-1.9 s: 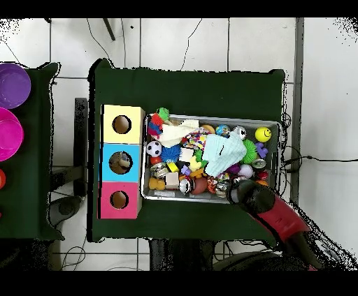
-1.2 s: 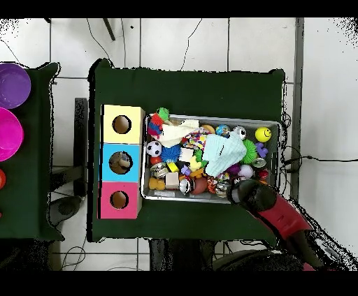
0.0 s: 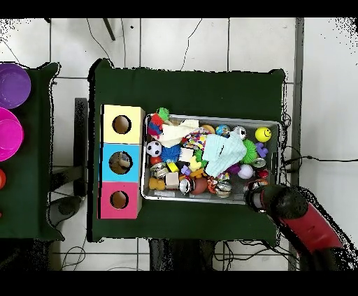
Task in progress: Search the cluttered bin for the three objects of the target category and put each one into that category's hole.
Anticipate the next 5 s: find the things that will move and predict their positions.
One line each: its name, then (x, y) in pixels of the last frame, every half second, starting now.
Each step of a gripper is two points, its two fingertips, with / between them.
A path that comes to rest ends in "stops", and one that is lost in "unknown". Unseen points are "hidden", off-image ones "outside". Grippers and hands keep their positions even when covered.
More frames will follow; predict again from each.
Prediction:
gripper: (253, 192)/(253, 192) (259, 190)/(259, 190) (260, 188)/(260, 190) (258, 185)/(260, 196) (266, 181)/(267, 191) (270, 179)/(271, 190) (261, 182)/(261, 193) (252, 180)/(252, 191) (248, 183)/(248, 194) (244, 185)/(244, 196) (240, 183)/(241, 193)

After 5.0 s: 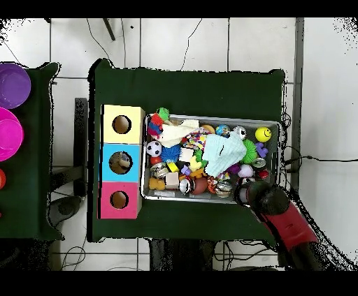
small orange basketball: hidden (261, 188) (261, 188) (261, 188) hidden hidden hidden hidden (261, 188) (250, 187) (239, 188)
gripper: (240, 183)/(241, 193) (243, 183)/(244, 194) (245, 185)/(246, 195) (245, 184)/(246, 194) (245, 183)/(246, 193) (245, 183)/(246, 192) (245, 184)/(246, 193) (251, 188)/(252, 197) (264, 188)/(264, 197) (273, 186)/(273, 190) (273, 180)/(273, 185)

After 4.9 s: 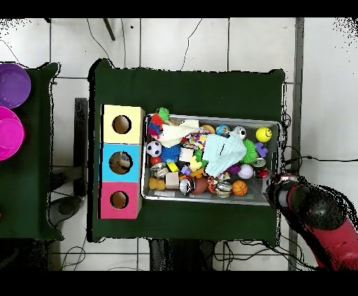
gripper: (275, 185)/(275, 189) (270, 178)/(270, 183) (259, 172)/(260, 176) (247, 165)/(247, 167) (231, 157)/(231, 157) (224, 154)/(224, 154) (228, 162)/(228, 162) (230, 166)/(232, 178) (232, 168)/(234, 179) (246, 164)/(247, 175) (245, 166)/(245, 177)

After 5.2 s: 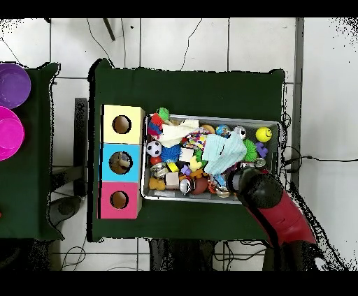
gripper: (243, 166)/(243, 177) (240, 166)/(240, 177) (236, 164)/(236, 176) (229, 158)/(229, 169) (221, 160)/(221, 171) (214, 165)/(215, 175) (218, 167)/(219, 178) (227, 166)/(228, 178) (226, 172)/(226, 183) (223, 175)/(223, 186) (221, 179)/(222, 190)

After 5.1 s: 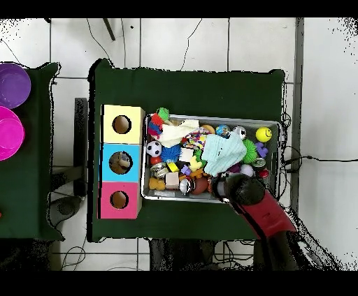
crumpled blue and clear plastic wrapper: hidden hidden hidden hidden (228, 184) (239, 179) (242, 168) (229, 156) (202, 151) (170, 148) (149, 146)
gripper: (221, 179)/(222, 190) (227, 175)/(228, 185) (229, 175)/(230, 185) (229, 176)/(230, 185) (233, 183)/(233, 192) (242, 180)/(242, 189) (249, 162)/(247, 172) (233, 150)/(229, 160) (205, 146)/(202, 156) (171, 144)/(169, 155) (148, 140)/(147, 150)

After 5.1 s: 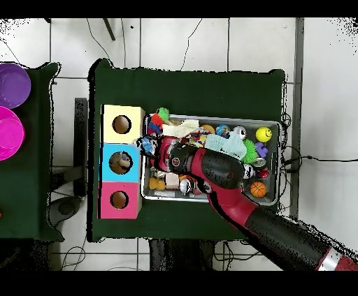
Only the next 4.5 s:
crumpled blue and clear plastic wrapper: (145, 145) (123, 150) (116, 154) (102, 162) (100, 165) (104, 167) (107, 169) (108, 170) (110, 171) (114, 172)
gripper: (143, 140)/(142, 151) (122, 146)/(122, 157) (114, 150)/(114, 161) (104, 157)/(105, 168) (102, 161)/(103, 171) (105, 163)/(106, 174) (107, 165)/(109, 176) (107, 166)/(109, 177) (108, 165)/(110, 177) (112, 166)/(114, 178)

